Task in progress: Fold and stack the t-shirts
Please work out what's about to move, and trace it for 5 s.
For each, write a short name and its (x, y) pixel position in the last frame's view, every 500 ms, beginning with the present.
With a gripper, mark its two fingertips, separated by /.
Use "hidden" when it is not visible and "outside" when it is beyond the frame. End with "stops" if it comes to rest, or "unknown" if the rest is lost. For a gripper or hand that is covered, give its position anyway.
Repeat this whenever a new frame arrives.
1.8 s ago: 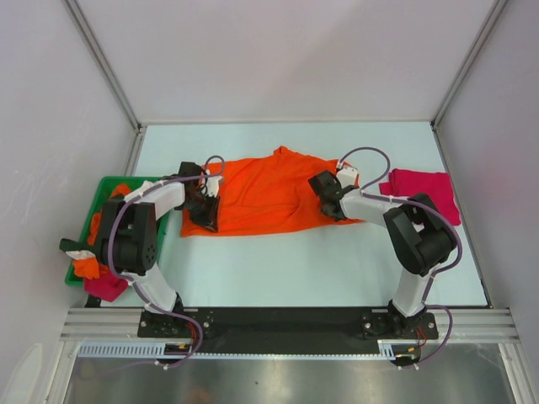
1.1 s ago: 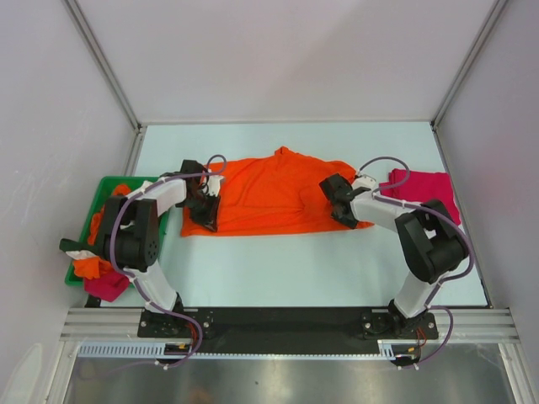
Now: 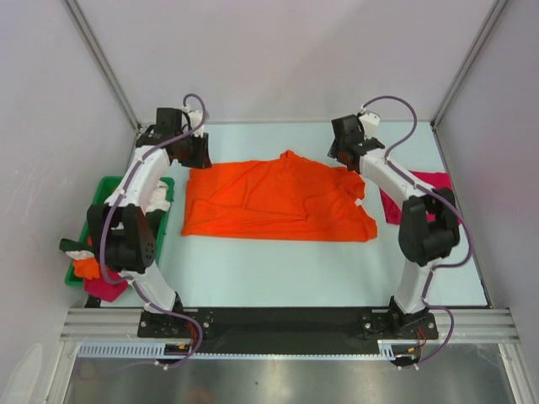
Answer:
robot's left gripper: (205, 165)/(211, 166) (208, 164)/(213, 164) (208, 162)/(213, 162) (208, 166)/(214, 166) (210, 174)/(215, 174) (211, 181)/(215, 181) (210, 180)/(216, 180) (210, 183)/(216, 184) (210, 186)/(216, 186) (211, 189)/(217, 189) (211, 192)/(216, 192)
robot's right gripper: (340, 153)/(357, 161) (334, 148)/(349, 153) (325, 147)/(340, 151) (298, 152)/(314, 154) (304, 157)/(311, 159) (308, 163)/(308, 163) (297, 160)/(309, 161) (288, 156)/(300, 158) (297, 164)/(297, 164) (288, 180)/(288, 180) (277, 205)/(282, 204)

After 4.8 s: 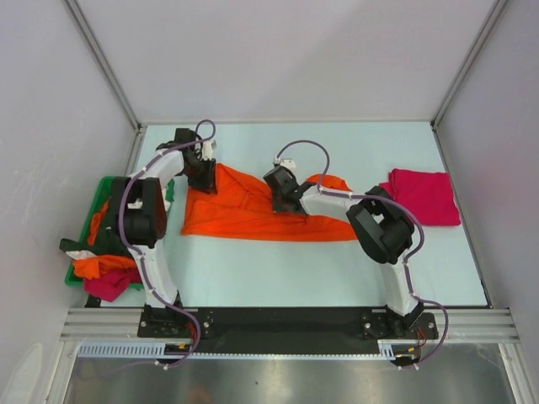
robot's right gripper: (280, 204)/(280, 204) (272, 175)/(288, 175) (276, 173)/(289, 173) (286, 179)/(286, 179) (296, 181)/(296, 181) (290, 189)/(302, 189) (295, 190)/(295, 190) (290, 204)/(290, 204) (281, 193)/(296, 194) (276, 179)/(290, 179) (279, 187)/(289, 188)

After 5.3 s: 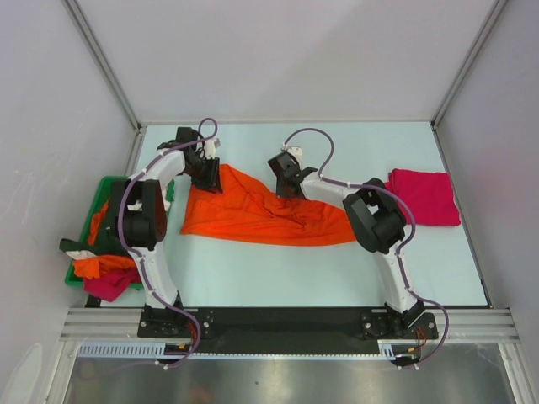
robot's left gripper: (217, 192)/(222, 192) (217, 192)/(222, 192) (217, 192)/(222, 192) (212, 180)/(218, 180) (199, 168)/(206, 168) (202, 177)/(208, 177) (204, 179)/(211, 179) (205, 183)/(212, 183) (205, 182)/(212, 182) (206, 186)/(213, 186) (206, 187)/(213, 187)
robot's right gripper: (285, 192)/(285, 192) (289, 183)/(289, 183) (293, 166)/(293, 166) (299, 143)/(299, 143) (306, 144)/(306, 144) (303, 153)/(303, 153) (284, 207)/(284, 207) (275, 217)/(290, 216) (279, 194)/(287, 194) (279, 211)/(287, 211) (291, 218)/(291, 218)

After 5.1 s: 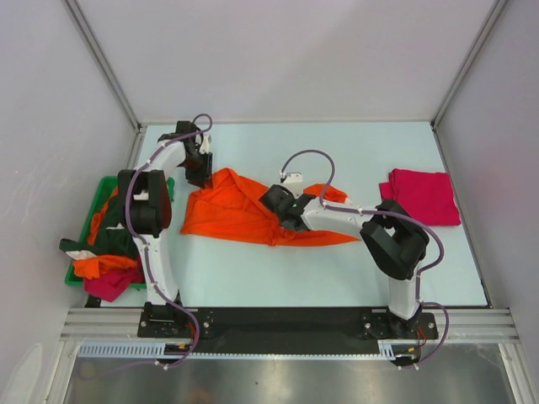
robot's right gripper: (293, 219)/(293, 219) (312, 216)/(312, 216) (315, 222)/(323, 224) (291, 215)/(302, 216) (290, 224)/(298, 224) (294, 221)/(297, 221) (292, 223)/(299, 223) (297, 222)/(297, 222) (326, 181)/(326, 181) (327, 174)/(327, 174) (326, 174)/(326, 174)

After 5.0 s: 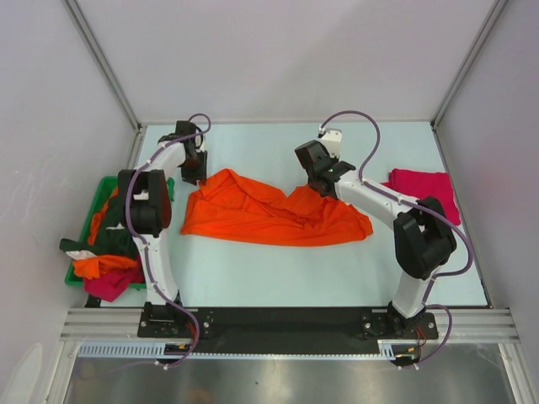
orange t-shirt: (273, 213) (275, 211) (274, 205) (272, 198) (272, 191) (271, 182) (267, 175) (266, 176) (265, 180) (264, 186) (265, 194)
robot's left gripper: (197, 184)/(204, 184) (201, 184)/(201, 184) (198, 165)/(198, 165) (193, 144)/(193, 144) (185, 147)/(185, 147) (180, 147)/(180, 147) (170, 148)/(170, 148) (169, 148)/(169, 148) (171, 150)/(171, 150) (171, 157)/(171, 157) (172, 173)/(172, 173)
robot's right gripper: (326, 174)/(326, 174) (328, 167)/(328, 167) (334, 140)/(334, 140) (329, 123)/(329, 123) (324, 112)/(324, 112) (324, 99)/(324, 99) (328, 96)/(328, 96) (334, 107)/(334, 107) (320, 119)/(320, 119) (321, 137)/(321, 137) (323, 165)/(323, 165)

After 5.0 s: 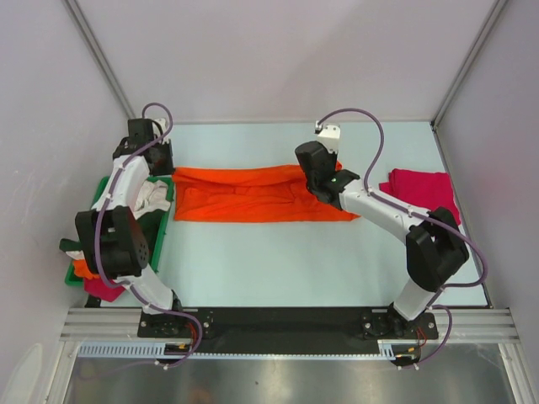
orange t-shirt: (265, 194) (266, 195) (269, 198) (269, 198) (269, 198) (269, 198) (270, 198) (274, 196) (281, 195) (289, 194) (289, 194)
robot's left gripper: (172, 172)/(172, 172) (172, 180)/(172, 180) (171, 189)/(171, 189) (173, 198)/(173, 198) (169, 191)/(187, 189) (179, 172)/(195, 171) (194, 185)/(208, 184) (195, 190)/(209, 189) (209, 187)/(223, 189) (206, 179)/(222, 180) (209, 184)/(223, 185)
robot's right gripper: (324, 162)/(324, 162) (330, 192)/(330, 192) (340, 212)/(340, 212) (337, 219)/(337, 219) (330, 222)/(339, 224) (322, 171)/(326, 172) (323, 177)/(324, 177) (337, 177)/(339, 178) (350, 179)/(353, 180) (342, 170)/(356, 175) (325, 178)/(334, 180)

